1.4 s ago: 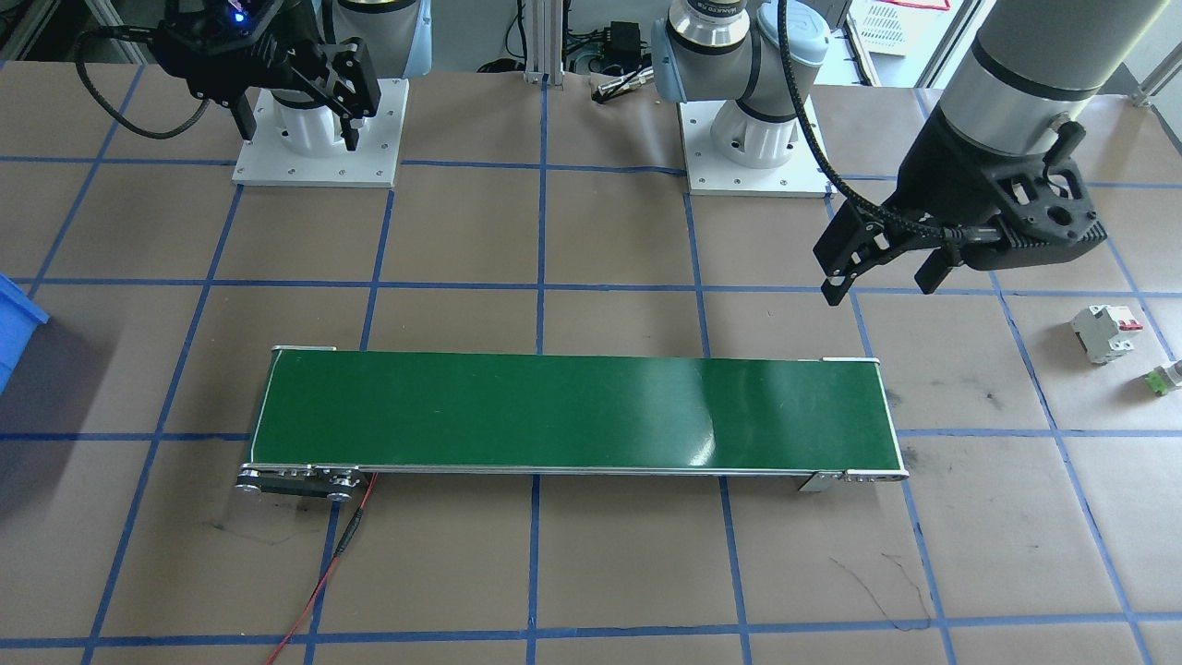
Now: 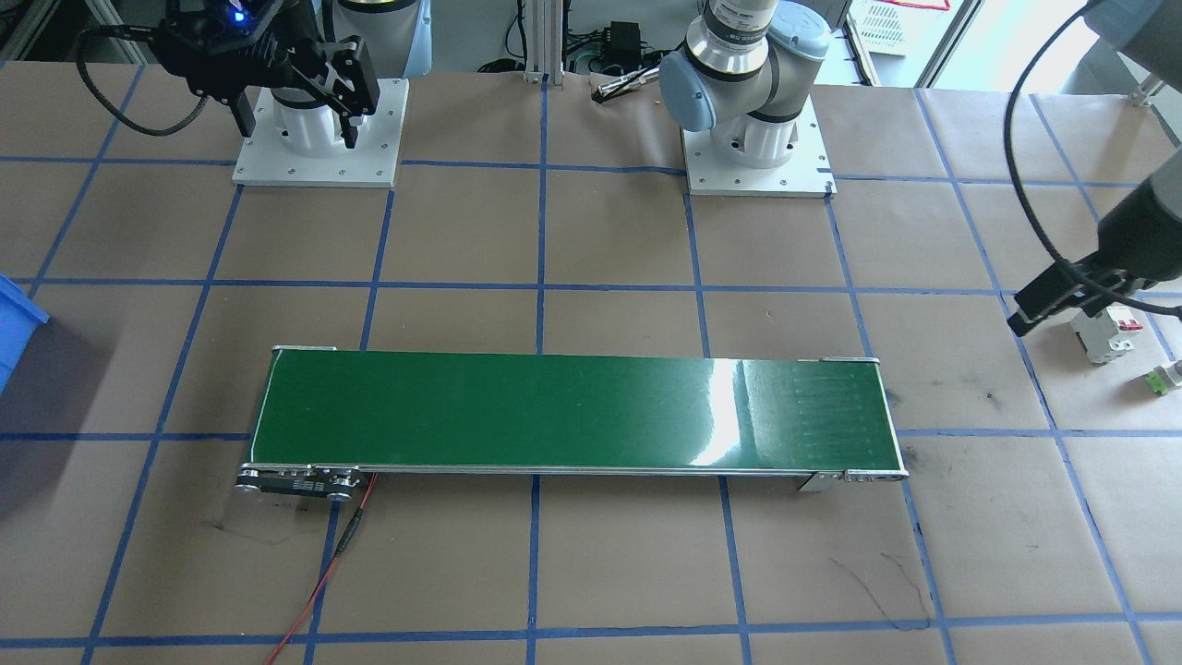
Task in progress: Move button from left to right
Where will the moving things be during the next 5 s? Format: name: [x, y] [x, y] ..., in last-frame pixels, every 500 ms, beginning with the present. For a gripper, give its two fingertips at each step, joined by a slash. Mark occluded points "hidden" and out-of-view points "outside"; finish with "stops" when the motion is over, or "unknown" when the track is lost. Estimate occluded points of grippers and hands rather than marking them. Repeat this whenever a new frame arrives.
right gripper: [1018, 334]/[1108, 325] outside outside outside outside outside [1146, 395]/[1180, 387] [1147, 389]/[1180, 383] [1148, 386]/[1180, 380] [1150, 385]/[1180, 378] outside

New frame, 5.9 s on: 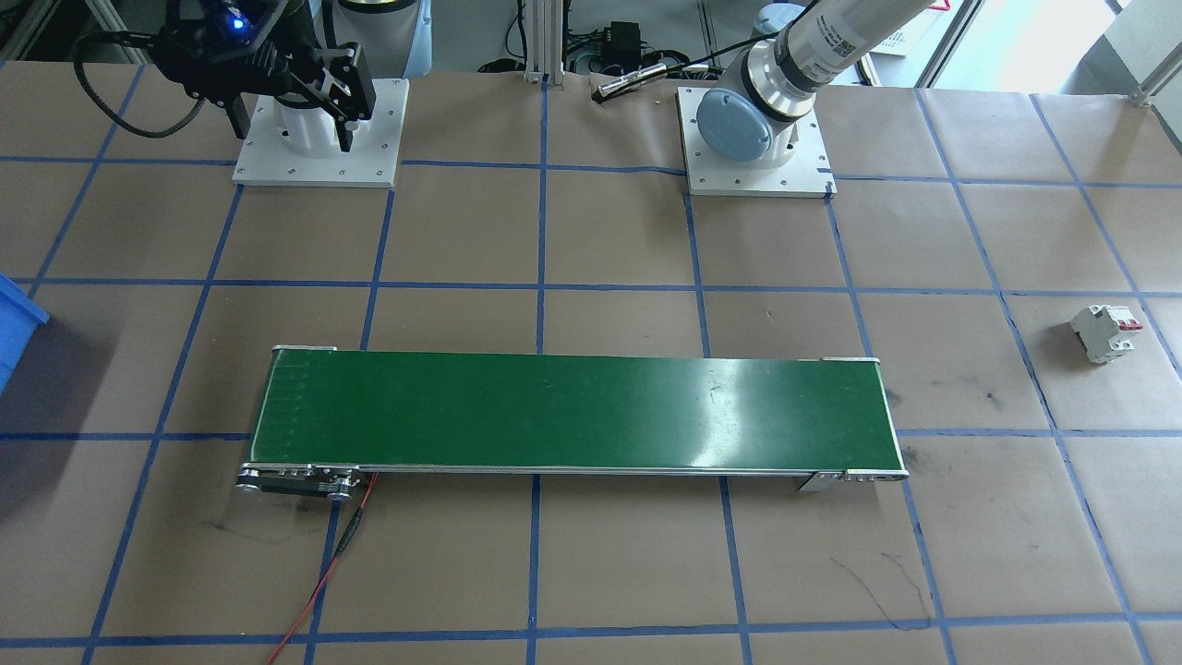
green push button with white body: hidden hidden [952, 374] [879, 392] [826, 404] [816, 403] [812, 402] [799, 401] [771, 400] [743, 399] [697, 398]
left gripper: [242, 137]/[345, 150] [242, 138]/[346, 151] [242, 140]/[348, 153] [252, 178]/[355, 194] [262, 229]/[364, 245] [275, 302]/[376, 313] [287, 313]/[384, 318] [298, 324]/[391, 326] [304, 334]/[393, 337] [310, 345]/[395, 348] [326, 349]/[410, 353]
right gripper: outside outside [941, 374]/[969, 376] [871, 393]/[897, 396] [821, 405]/[844, 410] [812, 403]/[834, 410] [807, 403]/[829, 410] [810, 406]/[833, 412] [828, 416]/[851, 417] [846, 426]/[870, 423] [821, 385]/[872, 377]

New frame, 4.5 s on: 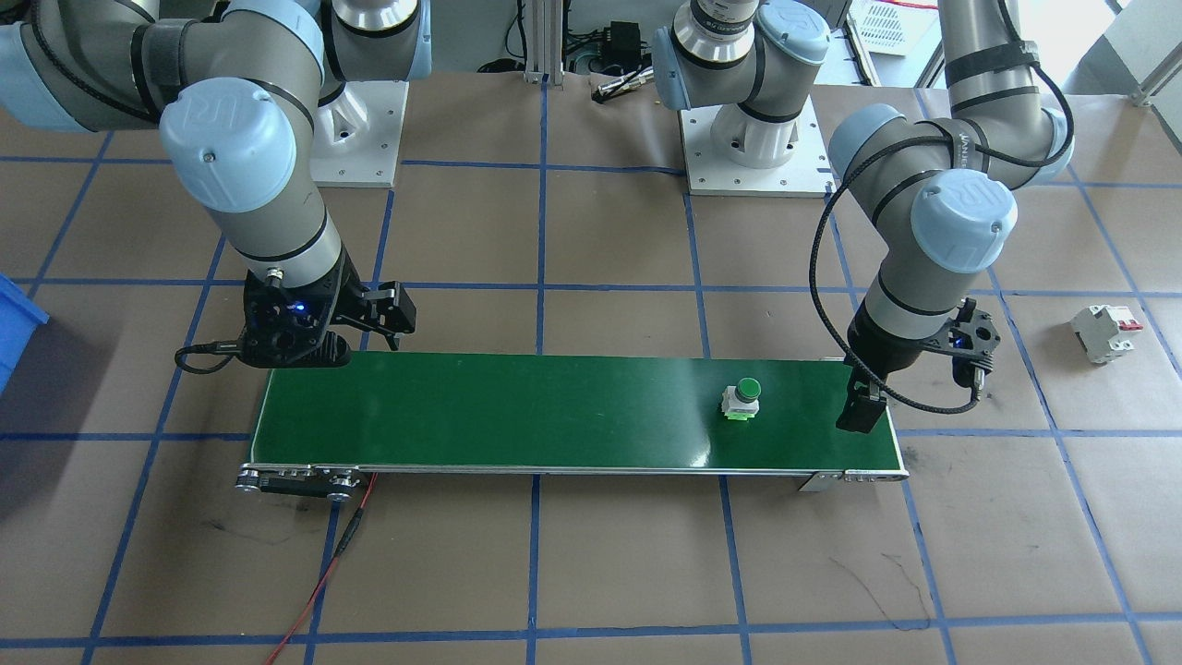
green push button with white body: [741, 399] [694, 398] [647, 398] [599, 397] [550, 396] [501, 395] [406, 374] [302, 350] [214, 329] hidden hidden
left gripper: [310, 345]/[395, 349] [327, 350]/[411, 354] [344, 354]/[427, 358] [363, 359]/[443, 363] [409, 372]/[482, 374] [455, 384]/[520, 386] [377, 368]/[436, 368] [276, 347]/[329, 345] [190, 329]/[238, 325] outside outside
right gripper: [848, 427]/[872, 423] [819, 381]/[872, 373] [790, 335]/[873, 323] [760, 291]/[871, 275] [719, 280]/[829, 272] [677, 270]/[786, 268] [668, 263]/[777, 264] [665, 256]/[774, 260] stops

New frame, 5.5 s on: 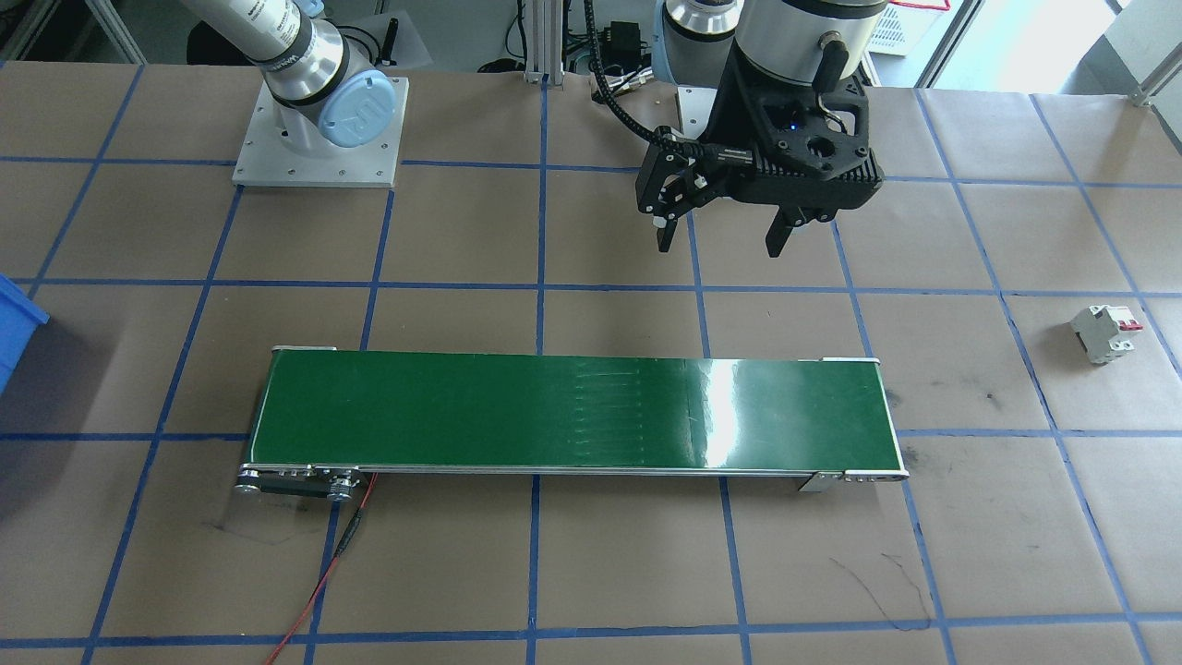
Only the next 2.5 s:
left gripper: outside outside outside outside [15, 223]/[94, 203] [194, 222]/[314, 198]

